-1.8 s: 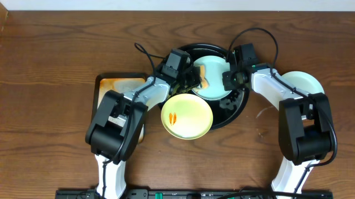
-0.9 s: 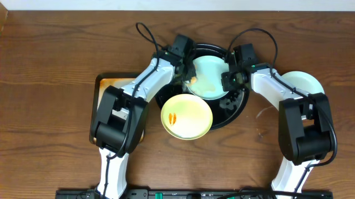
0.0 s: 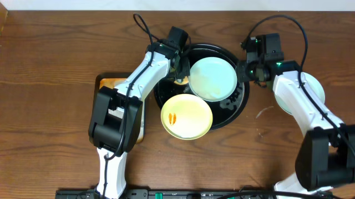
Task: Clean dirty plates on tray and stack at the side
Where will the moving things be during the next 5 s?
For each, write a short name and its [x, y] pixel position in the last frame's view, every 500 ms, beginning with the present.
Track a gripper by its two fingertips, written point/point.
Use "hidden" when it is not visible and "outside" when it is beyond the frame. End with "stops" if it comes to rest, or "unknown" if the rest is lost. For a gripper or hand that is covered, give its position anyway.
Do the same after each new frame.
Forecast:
pale green plate: [212, 79] [212, 79] [212, 79] [209, 78] [209, 77] [209, 77] [211, 81] [216, 84] [221, 81] stops
yellow plate: [187, 117] [187, 117] [187, 117] [187, 117] [187, 117] [187, 117] [183, 124] [178, 136] [176, 142] stops
orange and green sponge: [182, 75] [191, 64] [197, 70] [192, 69] [187, 65] [181, 70] [176, 71] stops
robot's left gripper: [180, 74]/[181, 74] [190, 64]/[191, 64] [198, 70]/[200, 70] [189, 72]/[190, 72] [185, 61]/[186, 61] [178, 71]/[179, 71] [173, 72]/[175, 71] stops
robot's right gripper: [236, 70]/[244, 69] [223, 80]/[225, 80] [223, 81]/[225, 81] [223, 82]/[226, 82] [223, 83]/[226, 82] [233, 71]/[241, 71] [232, 83]/[232, 83] [245, 66]/[245, 66] [245, 60]/[245, 60] [233, 83]/[240, 83] [244, 89]/[251, 91]

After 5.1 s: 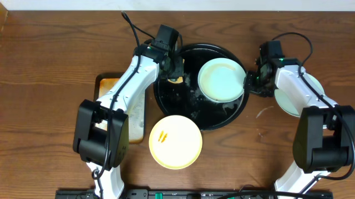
pale green plate: [222, 80] [222, 80] [220, 79] [224, 75] [226, 68] [229, 57] [236, 53] stops
orange and green sponge: [176, 72] [176, 72] [176, 72] [176, 72] [176, 72] [176, 72] [176, 72] [176, 72] [165, 76] [143, 91] [125, 108]
robot's left gripper: [173, 72]/[176, 72] [173, 72]/[176, 72] [173, 72]/[177, 72] [173, 72]/[177, 72] [173, 72]/[177, 72] [173, 72]/[177, 72] [173, 72]/[177, 72] [173, 72]/[177, 72] [172, 75]/[174, 74] [120, 81]/[121, 81] [124, 109]/[127, 109]
robot's right gripper: [245, 89]/[252, 92] [242, 88]/[248, 91] [241, 85]/[241, 85] [250, 70]/[250, 70] [248, 55]/[248, 55] [246, 42]/[246, 42] stops

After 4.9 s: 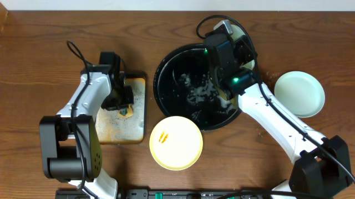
pale green plate: [236, 51] [236, 51] [236, 51] [236, 51] [235, 50] [258, 60] [276, 72] [288, 83] [297, 93] stops
robot's right gripper: [248, 40]/[248, 40] [248, 39]/[248, 39] [248, 39]/[248, 39] [248, 42]/[248, 42] [248, 41]/[248, 41] [274, 51]/[274, 51] [338, 83]/[338, 83] [324, 98]/[327, 100] [298, 71]/[310, 77] [210, 112]/[220, 108] [200, 143]/[208, 139]

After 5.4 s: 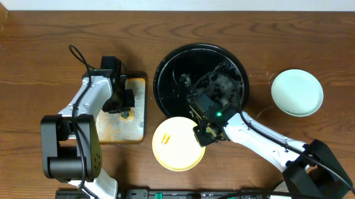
yellow plate: [179, 144] [188, 127] [202, 96] [206, 95] stops
orange and green sponge: [126, 111] [126, 111] [126, 111] [126, 110] [128, 107] [127, 107] [126, 108] [125, 108] [125, 111] [135, 99] [152, 88]
rectangular soapy tray: [119, 108] [119, 108] [119, 108] [119, 108] [119, 108] [119, 108] [119, 109] [119, 111] [120, 117] [120, 119] [119, 119]
robot's left gripper: [125, 110]/[128, 109] [125, 110]/[128, 109] [125, 110]/[128, 109] [125, 111]/[128, 110] [123, 111]/[130, 110] [125, 106]/[127, 106] [120, 109]/[126, 107] [121, 107]/[128, 106] [125, 111]/[126, 111] [122, 99]/[123, 99] [152, 83]/[153, 83]
robot's right gripper: [203, 138]/[204, 138] [209, 122]/[209, 122] [227, 76]/[227, 76] [222, 83]/[233, 78] [213, 98]/[222, 95] [212, 97]/[222, 94] [213, 96]/[222, 94] [213, 97]/[222, 95] [213, 97]/[222, 95] [230, 94]/[238, 93] [230, 98]/[237, 98]

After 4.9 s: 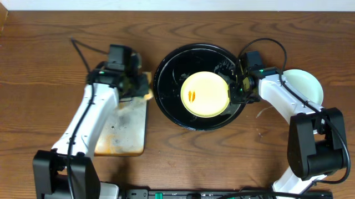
yellow plate: [206, 95] [202, 95] [201, 96] [202, 96] [203, 97] [203, 97] [201, 96] [204, 95] [216, 85] [226, 75] [233, 69]
orange and green sponge: [144, 87] [184, 91] [187, 93] [190, 92] [194, 96] [186, 96] [181, 91] [173, 88] [175, 83] [159, 86] [122, 105]
robot's left gripper: [142, 88]/[143, 88] [182, 91]/[183, 91] [188, 92]/[189, 92] [192, 91]/[193, 91] [195, 101]/[196, 100] [184, 98]/[185, 97] [176, 90]/[177, 90] [168, 88]/[170, 88] [172, 84]/[173, 84] [169, 87]/[170, 87] [114, 96]/[115, 96]
robot's right gripper: [231, 99]/[237, 99] [228, 98]/[236, 98] [221, 94]/[227, 93] [225, 95]/[225, 95] [225, 95]/[225, 95] [225, 95]/[225, 95] [224, 97]/[224, 97] [226, 97]/[226, 97] [236, 75]/[236, 75] [239, 64]/[239, 64] [245, 57]/[245, 57]

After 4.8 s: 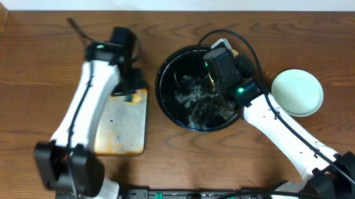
yellow plate: [230, 71] [234, 68] [237, 66] [240, 64] [240, 64] [239, 63] [238, 63] [237, 64] [237, 67] [236, 69] [236, 71]
orange and green sponge: [133, 94] [119, 114] [123, 120] stops
robot's left gripper: [128, 91]/[129, 91] [105, 118]/[124, 115] [101, 99]/[124, 93] [97, 97]/[124, 90] stops
robot's right gripper: [243, 59]/[243, 59] [246, 56]/[246, 56] [247, 56]/[247, 56] [254, 52]/[254, 52] [254, 52]/[254, 52] [252, 52]/[252, 52] [251, 52]/[251, 52] [251, 54]/[251, 54] [250, 56]/[250, 56] [250, 59]/[250, 59] [249, 60]/[249, 60]

